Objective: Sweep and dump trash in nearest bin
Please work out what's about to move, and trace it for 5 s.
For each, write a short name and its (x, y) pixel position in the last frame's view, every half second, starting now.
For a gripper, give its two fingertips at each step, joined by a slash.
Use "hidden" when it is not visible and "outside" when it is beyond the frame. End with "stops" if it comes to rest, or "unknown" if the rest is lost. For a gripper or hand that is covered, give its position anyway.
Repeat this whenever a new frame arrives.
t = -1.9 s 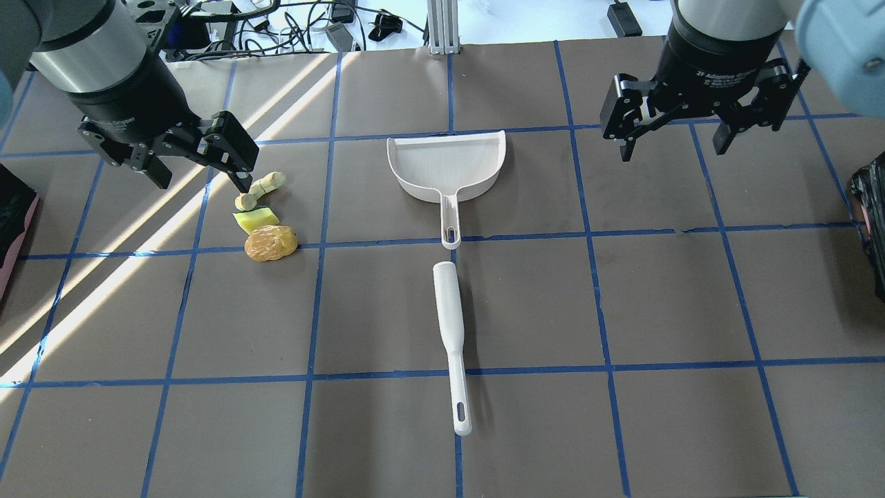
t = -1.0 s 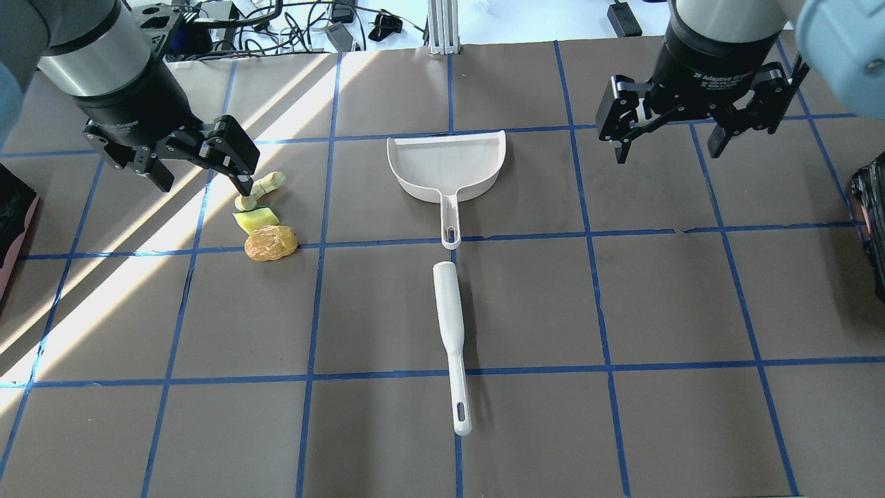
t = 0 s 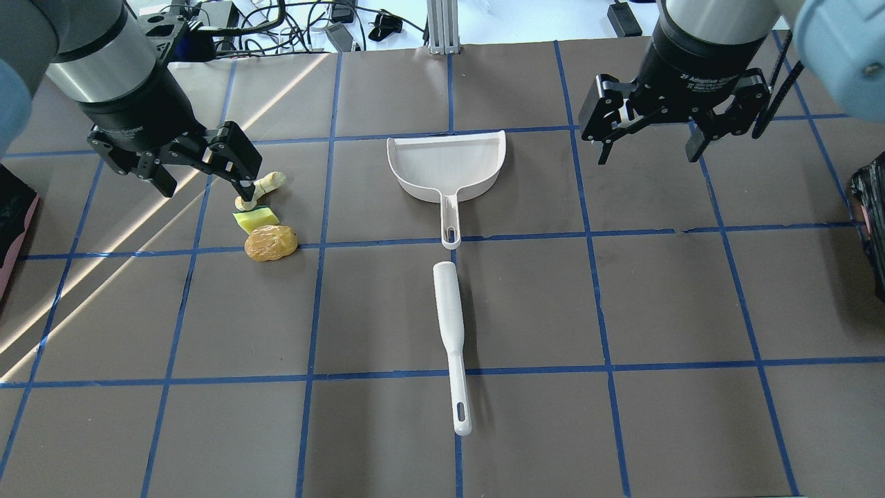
white dustpan: (447, 174) (447, 174) (447, 174) (447, 174) (447, 174) (447, 174) (447, 174) (447, 174) (447, 174) (450, 175) (466, 178)
robot's left gripper: (179, 193)/(250, 197) (186, 190)/(256, 192) (220, 151)/(281, 150) (256, 111)/(312, 109) (327, 115)/(381, 113) (369, 149)/(423, 147) (395, 178)/(447, 176) (410, 195)/(461, 196) (418, 210)/(467, 213) (429, 220)/(471, 224) (441, 224)/(459, 226)
robot's right gripper: (602, 158)/(686, 156) (597, 164)/(679, 162) (568, 204)/(646, 202) (488, 289)/(560, 281) (449, 372)/(511, 360) (430, 407)/(484, 393) (433, 410)/(477, 397) (443, 404)/(481, 394) (452, 402)/(473, 397) stops

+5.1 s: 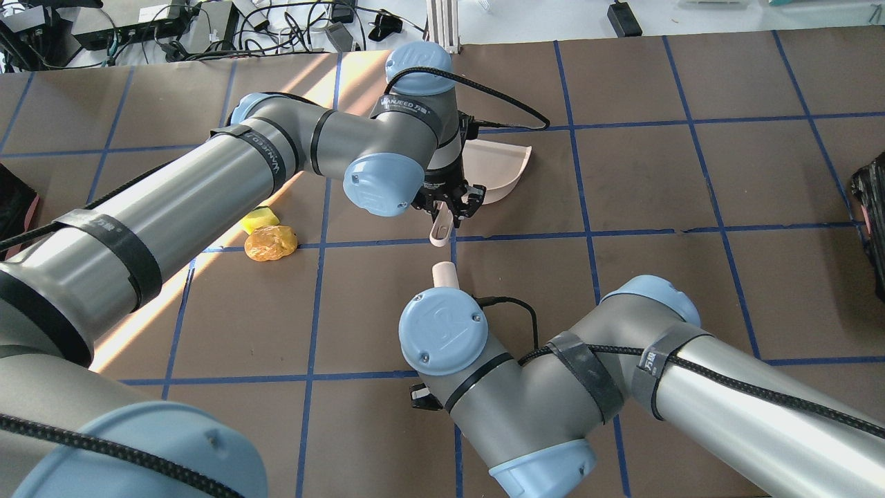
white dustpan: (469, 178) (448, 166) (375, 120) (305, 117) (235, 130) (173, 158) (142, 207) (159, 206) (173, 200) (185, 200) (192, 201)
white hand brush: (454, 343) (454, 343) (454, 343) (455, 341) (460, 334) (460, 317) (385, 282) (319, 258) (285, 262) (264, 269) (246, 264)
robot's left gripper: (439, 222)/(458, 225) (396, 186)/(414, 190) (324, 146)/(342, 151) (236, 135)/(252, 145) (121, 140)/(127, 156) (41, 169)/(38, 187) (48, 184)/(42, 201) (77, 187)/(72, 203) (97, 186)/(93, 200) (114, 188)/(110, 202) (120, 192)/(116, 207)
robot's right gripper: (457, 403)/(474, 400) (458, 403)/(474, 400) (457, 403)/(474, 400) (457, 402)/(473, 399) (456, 390)/(473, 389) (429, 356)/(446, 361) (364, 334)/(379, 340) (306, 312)/(320, 318) (263, 305)/(276, 311) (242, 306)/(255, 312) (223, 311)/(238, 314)

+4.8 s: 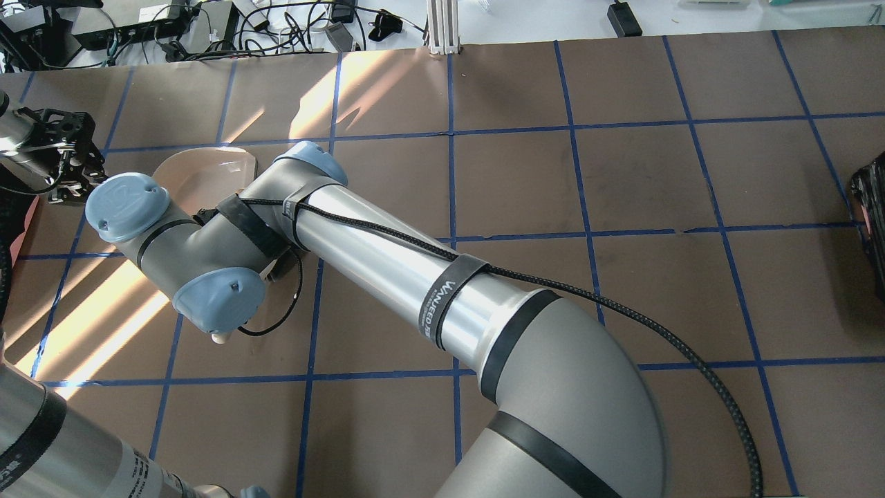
white dustpan: (191, 201) (195, 201) (198, 202) (197, 201) (195, 196) (195, 195) (195, 195) (189, 192) (183, 190) (193, 183) (195, 183)
white hand brush: (252, 270) (235, 252) (223, 238) (226, 233) (246, 235) (251, 235) (254, 234) (279, 222) (277, 217) (238, 208) (229, 198)
yellow sponge piece: hidden hidden (201, 187) hidden hidden hidden hidden hidden (173, 180) hidden hidden
pale curved pastry piece: hidden hidden (225, 181) hidden hidden hidden hidden hidden hidden (238, 156) hidden
robot's left gripper: (117, 190)/(114, 205) (122, 194)/(118, 209) (125, 197)/(121, 211) (128, 196)/(124, 210) (133, 186)/(129, 201) (129, 186)/(126, 201) (130, 187)/(127, 202) (115, 184)/(111, 198) (109, 178)/(105, 193) (123, 174)/(119, 188) (125, 174)/(121, 188)
robot's right gripper: (232, 312)/(246, 316) (211, 302)/(227, 303) (197, 290)/(214, 289) (197, 281)/(214, 282) (216, 276)/(230, 280) (216, 275)/(230, 280) (230, 272)/(244, 276) (256, 263)/(270, 266) (246, 263)/(261, 264) (226, 263)/(241, 261) (226, 252)/(242, 250)

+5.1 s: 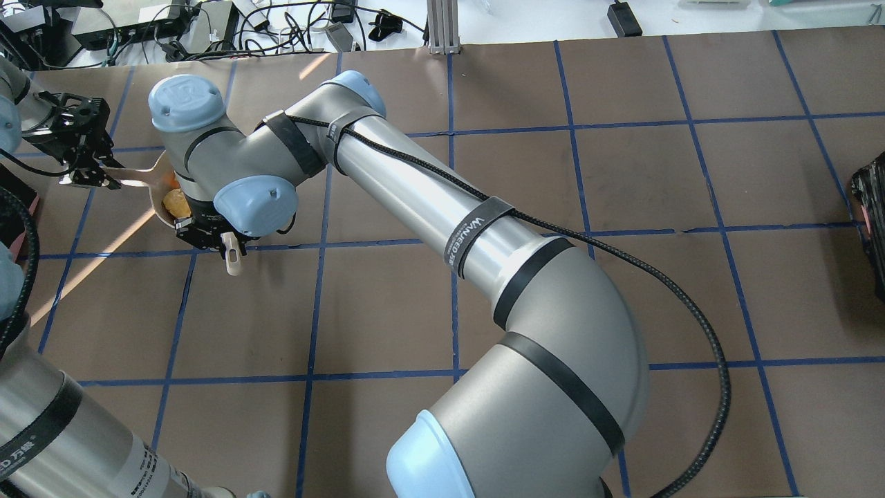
white dustpan: (195, 183) (177, 174) (146, 168) (87, 167) (28, 165) (4, 165) hidden hidden hidden hidden hidden
white hand brush: (228, 196) (303, 212) (364, 237) (399, 280) (435, 322) (449, 338) (446, 337) (448, 336) stops
golden bread roll: (185, 205) (171, 198) (162, 194) hidden hidden hidden hidden hidden hidden hidden hidden
pale curved pastry piece: hidden hidden (180, 142) (107, 138) (33, 133) (3, 131) hidden hidden hidden hidden hidden
robot's left gripper: (125, 174)/(121, 188) (121, 170)/(117, 185) (67, 166)/(65, 181) outside outside outside outside outside outside outside outside
robot's right gripper: (229, 252)/(245, 250) (268, 256)/(285, 256) (360, 303)/(377, 304) (419, 373)/(436, 374) (432, 394)/(449, 396) (434, 396)/(450, 398) (435, 394)/(452, 395) (438, 389)/(455, 389) (441, 390)/(458, 390) stops

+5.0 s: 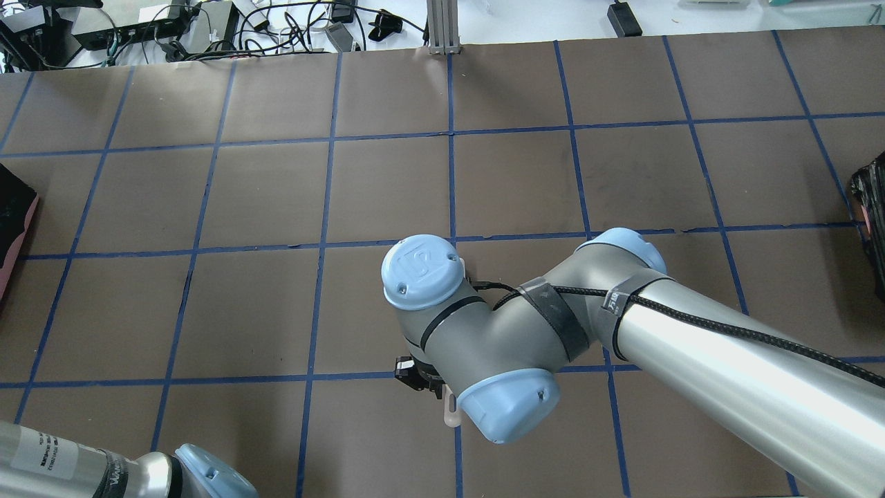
white dustpan: hidden hidden hidden hidden (147, 11) (247, 7) (326, 26) (394, 61) (427, 105) (436, 128) (439, 132)
robot's left gripper: outside outside outside outside outside (169, 9)/(185, 23) (286, 75)/(304, 79) (360, 107)/(377, 106) (396, 145)/(412, 145) (404, 161)/(421, 162) (415, 167)/(432, 167)
robot's right gripper: (442, 393)/(462, 393) (432, 390)/(473, 390) (418, 334)/(470, 331) (429, 222)/(500, 212) (566, 129)/(645, 124) (608, 128)/(690, 123) (605, 120)/(686, 114) stops

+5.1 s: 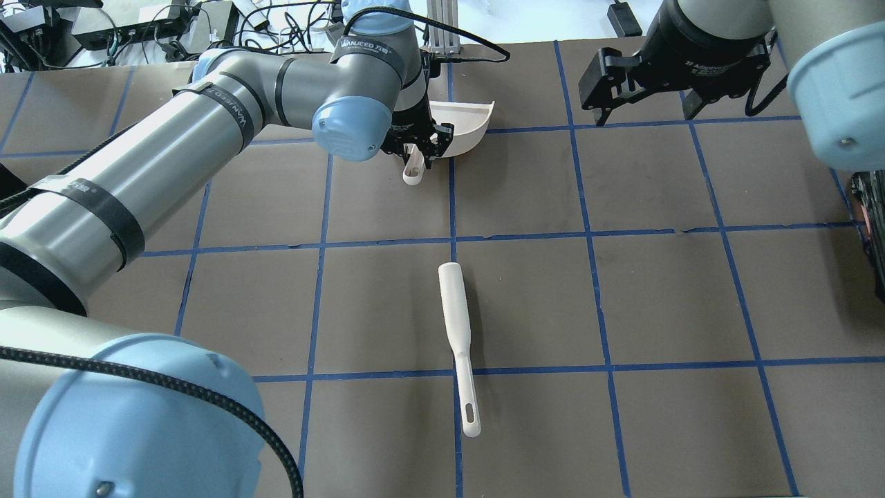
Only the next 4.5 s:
white dustpan: (440, 133) (445, 139) (448, 144) stops
robot's left gripper: (417, 168)/(435, 168) (425, 172)/(442, 172) (432, 177)/(449, 177) (421, 177)/(459, 178) (388, 141)/(440, 146) (297, 124)/(355, 124) (162, 112)/(241, 117) (174, 137)/(252, 140) (191, 152)/(265, 153) (187, 154)/(263, 154)

